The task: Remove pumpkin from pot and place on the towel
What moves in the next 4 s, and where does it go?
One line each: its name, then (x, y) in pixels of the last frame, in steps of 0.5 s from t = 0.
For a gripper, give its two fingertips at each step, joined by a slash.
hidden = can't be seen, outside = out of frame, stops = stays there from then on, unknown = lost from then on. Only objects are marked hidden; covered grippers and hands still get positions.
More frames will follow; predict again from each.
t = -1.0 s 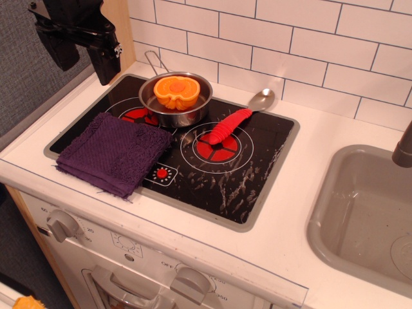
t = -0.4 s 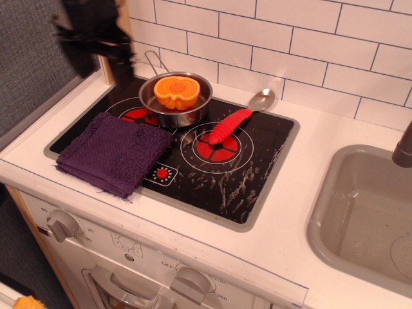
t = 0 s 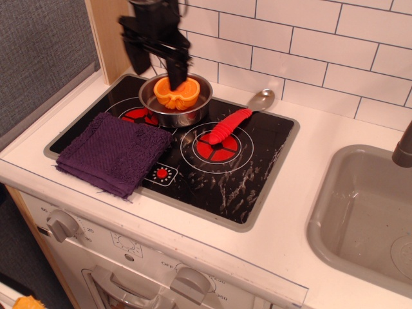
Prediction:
orange toy pumpkin half: (176, 93) (179, 90) (181, 88) (176, 61) (144, 44) (125, 83) (105, 122) (104, 140) (110, 145)
black robot gripper: (141, 72)/(176, 88) (160, 82)/(192, 96) (171, 88)/(201, 101) (168, 61)/(194, 71) (136, 44)/(165, 54) (114, 81)/(147, 93) (92, 118)/(128, 132) (87, 129)/(125, 144) (86, 86)/(127, 98)

